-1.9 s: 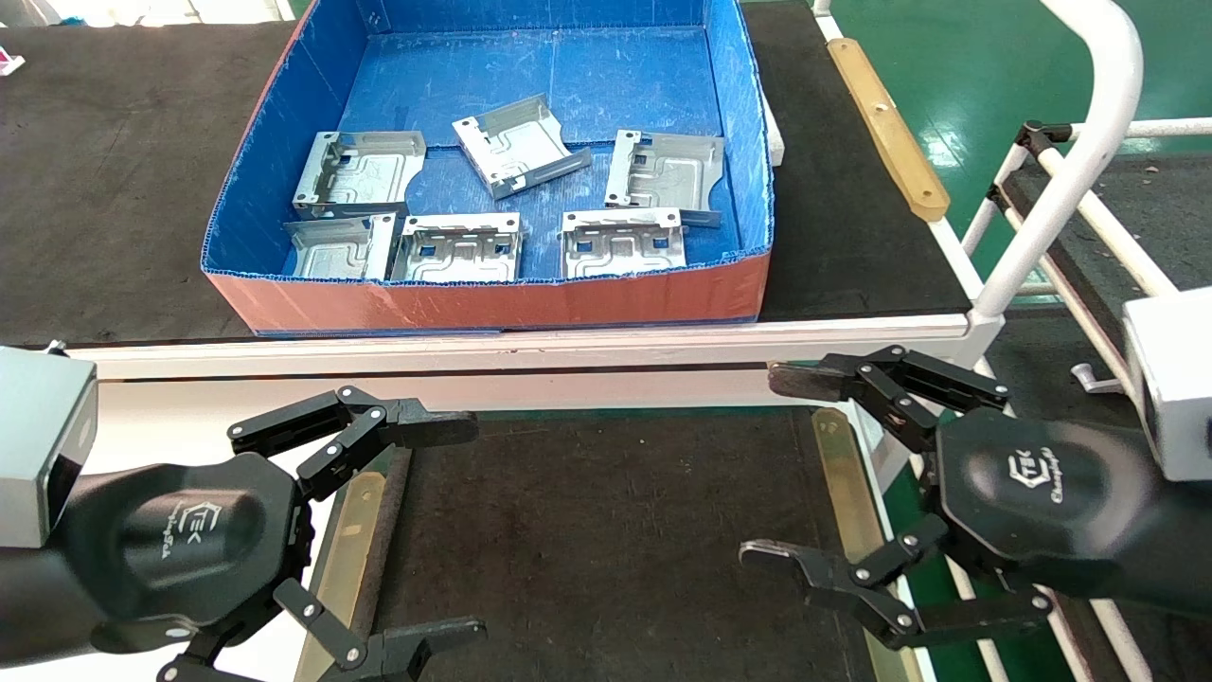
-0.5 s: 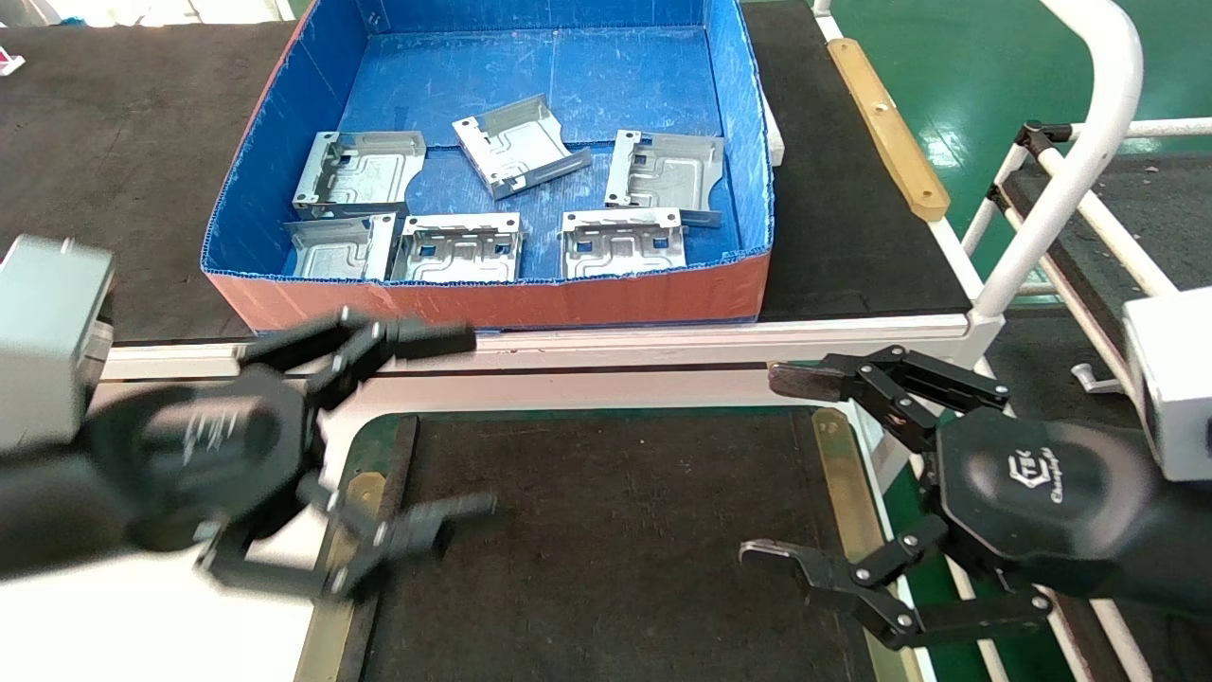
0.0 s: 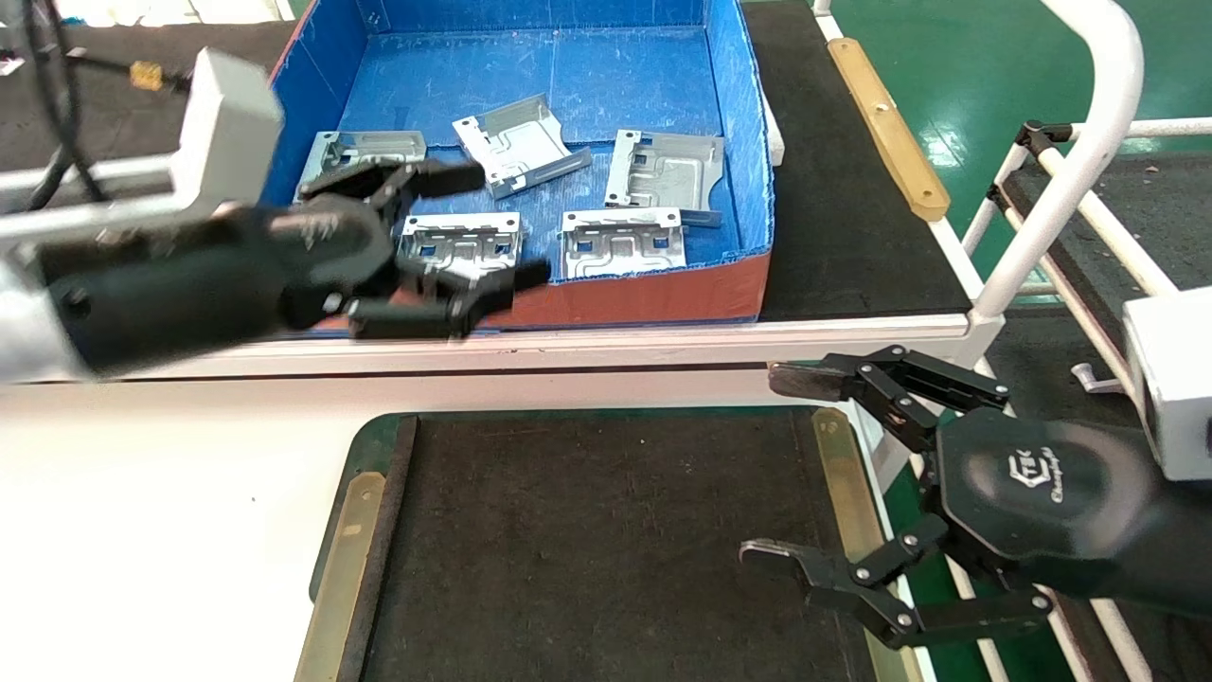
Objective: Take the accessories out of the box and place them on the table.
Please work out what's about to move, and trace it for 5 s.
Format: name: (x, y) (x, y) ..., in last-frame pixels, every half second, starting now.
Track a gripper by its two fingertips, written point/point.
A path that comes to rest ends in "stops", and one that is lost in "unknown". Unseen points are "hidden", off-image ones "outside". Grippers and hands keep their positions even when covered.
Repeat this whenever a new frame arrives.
robot's left gripper: (520, 247)/(469, 171) (512, 150)/(450, 105) (508, 149)/(446, 111) (500, 142)/(436, 113) (497, 132)/(430, 114) (503, 136)/(437, 121) (511, 139)/(445, 125) (511, 138)/(447, 125) (507, 139)/(454, 128) (497, 136)/(472, 131) (480, 124)/(469, 122)
robot's right gripper: (797, 526)/(809, 395) (797, 526)/(809, 395) (797, 526)/(809, 395) (797, 526)/(809, 395) (797, 526)/(809, 395) (797, 526)/(809, 395) (797, 526)/(809, 395) (797, 525)/(809, 395) (790, 516)/(802, 400) (778, 490)/(787, 417) (773, 463)/(776, 438)

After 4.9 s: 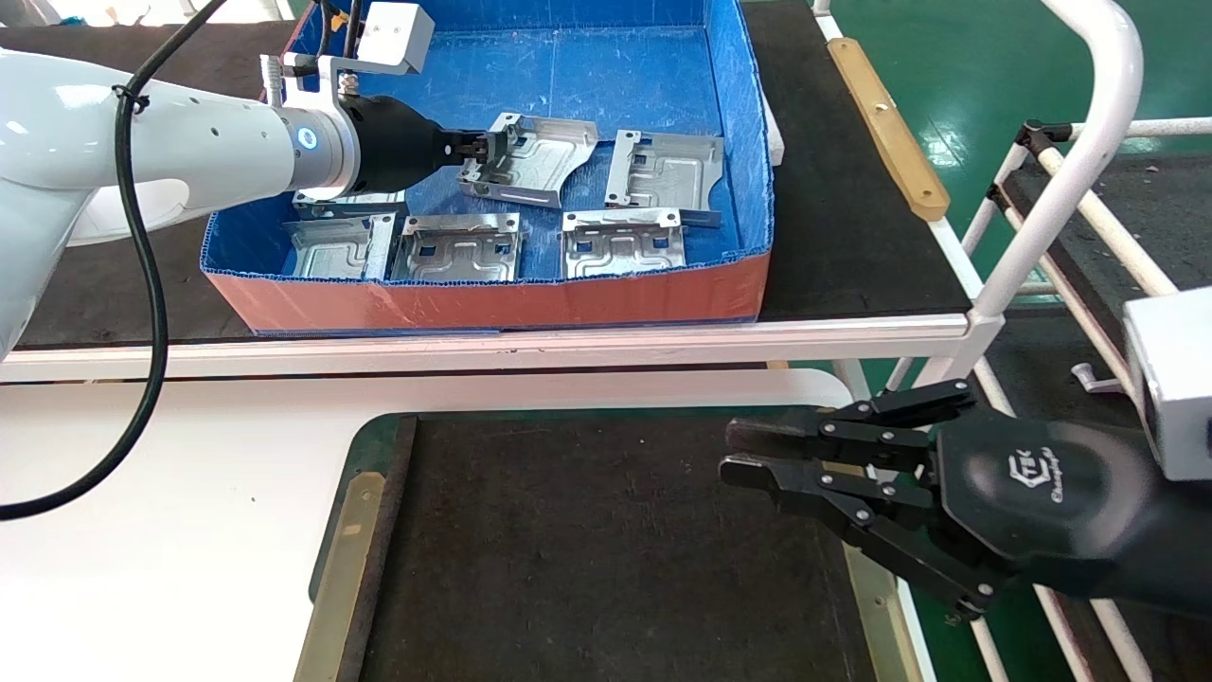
silver metal bracket: (530, 159) (523, 98) (610, 49) (608, 170) (570, 216) (465, 476) (433, 627) (514, 633) (598, 627) (669, 597) (720, 568)
robot's left gripper: (484, 131)/(472, 129) (482, 56)/(471, 52) outside (552, 80)/(543, 68) (524, 148)/(518, 134) (353, 563)/(353, 542) (417, 598)/(415, 579) (498, 586)/(496, 568) (586, 558)/(583, 542) (650, 524)/(648, 510) (703, 505)/(700, 492)
robot's right gripper: (773, 467)/(777, 435) (773, 454)/(774, 446) (773, 454)/(774, 447) (773, 454)/(774, 447) (773, 454)/(774, 447) (773, 462)/(776, 439) (778, 489)/(787, 417) (791, 516)/(803, 400) (797, 526)/(809, 395) stops

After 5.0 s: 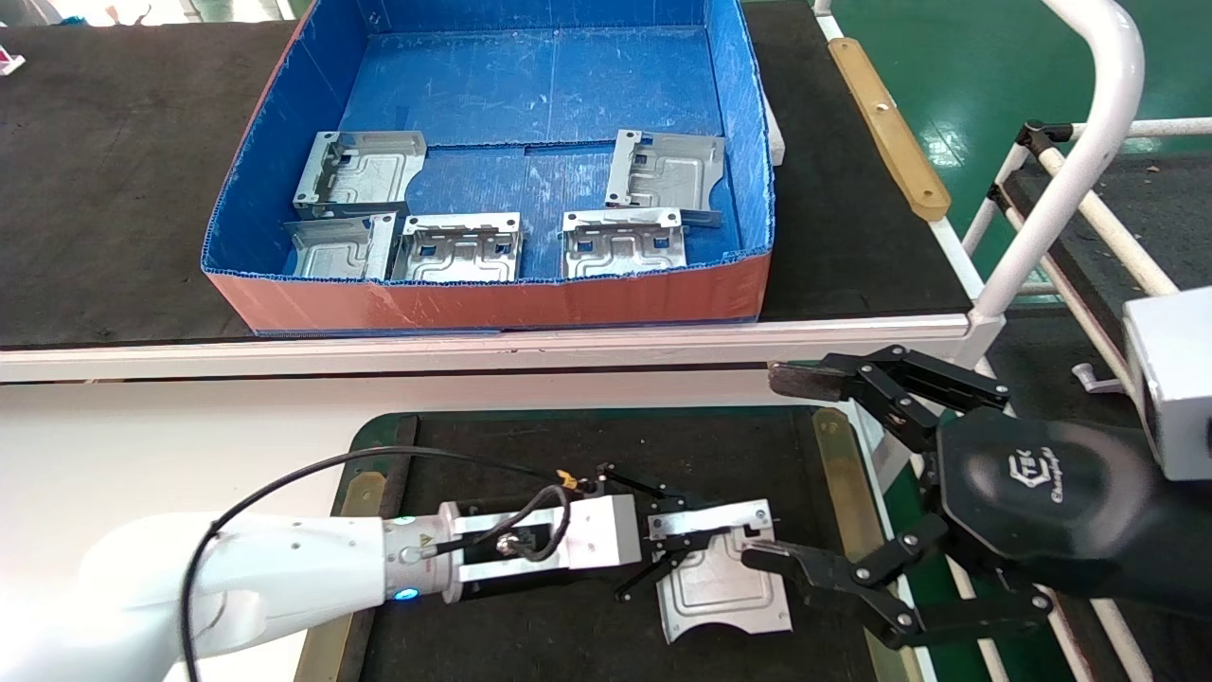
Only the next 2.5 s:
silver metal bracket: (720, 568) (735, 544) (750, 517) (744, 529) stops
robot's left gripper: (703, 505)/(700, 492) (719, 487)/(717, 474) (733, 471)/(731, 459) (732, 476)/(730, 464) (730, 477)/(727, 459) (729, 489)/(721, 446)

